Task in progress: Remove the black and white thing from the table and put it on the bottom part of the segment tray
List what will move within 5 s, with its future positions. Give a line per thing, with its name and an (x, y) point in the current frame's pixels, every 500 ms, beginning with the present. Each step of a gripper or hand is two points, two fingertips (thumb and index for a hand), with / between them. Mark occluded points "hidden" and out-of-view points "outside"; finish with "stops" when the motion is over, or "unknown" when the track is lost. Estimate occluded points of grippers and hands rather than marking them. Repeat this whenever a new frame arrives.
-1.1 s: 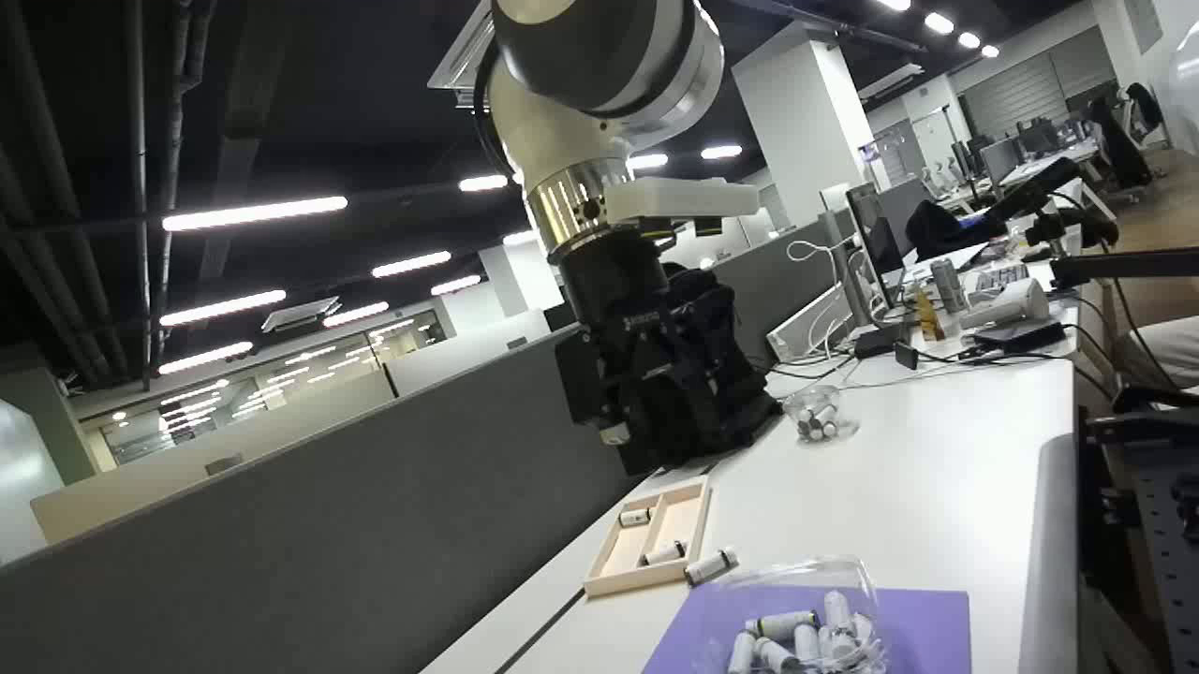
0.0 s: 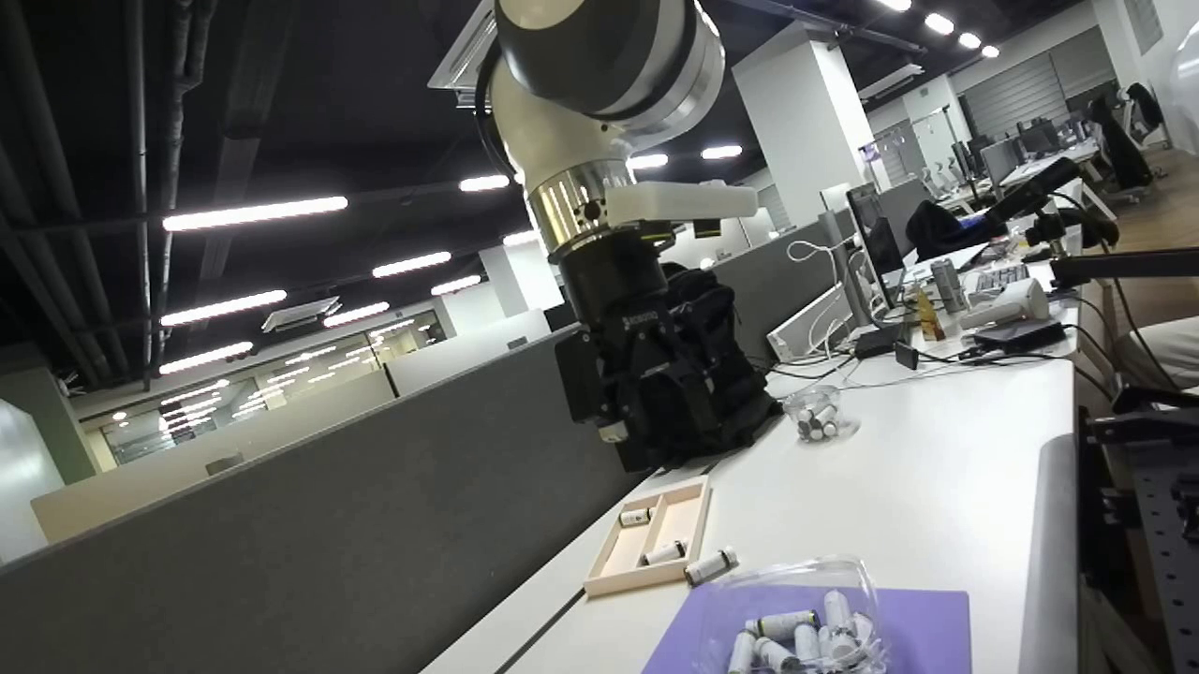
human hand: outside outside (1148, 248)/(1142, 273) (1186, 191)/(1177, 211) (1179, 231)/(1163, 240) (1173, 281)/(1158, 298) (1188, 178)/(1175, 198) (1193, 194)/(1182, 221) outside outside outside
gripper: (703, 427)/(640, 466) (691, 383)/(657, 417) (668, 398)/(654, 419) (665, 403)/(660, 419) (644, 417)/(648, 444) (678, 451)/(684, 476) (700, 473)/(707, 499) (709, 486)/(717, 512) (716, 511)/(728, 539) (712, 532)/(728, 561) (707, 558)/(716, 575)

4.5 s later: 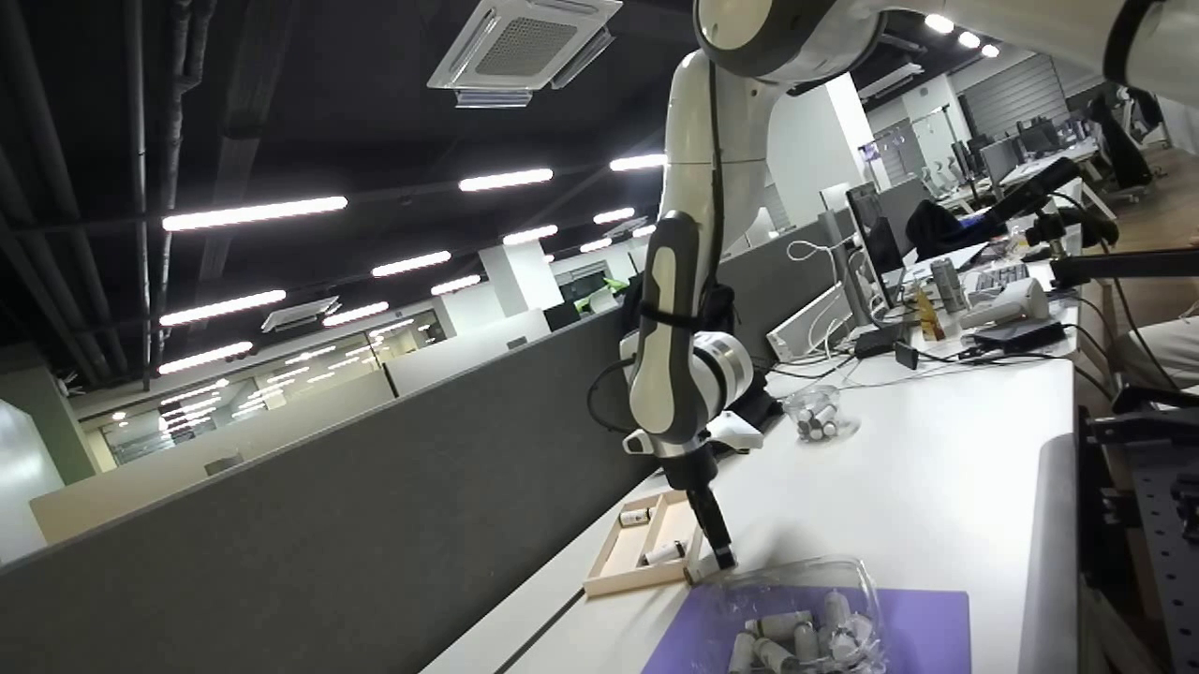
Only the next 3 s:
small white bottle with black cap: (710, 565) (695, 561) (681, 557) (667, 545) (663, 516) (673, 529) (676, 526)
human hand: outside outside outside (1152, 188)/(1136, 206) (1126, 217)/(1111, 231) (1132, 204)/(1117, 214) (1155, 140)/(1140, 152)
gripper: (711, 534)/(727, 563) (707, 560)/(715, 575) (695, 572)/(700, 580) (662, 545)/(665, 553) (660, 507)/(659, 514) (666, 511)/(659, 525) (658, 499)/(644, 522)

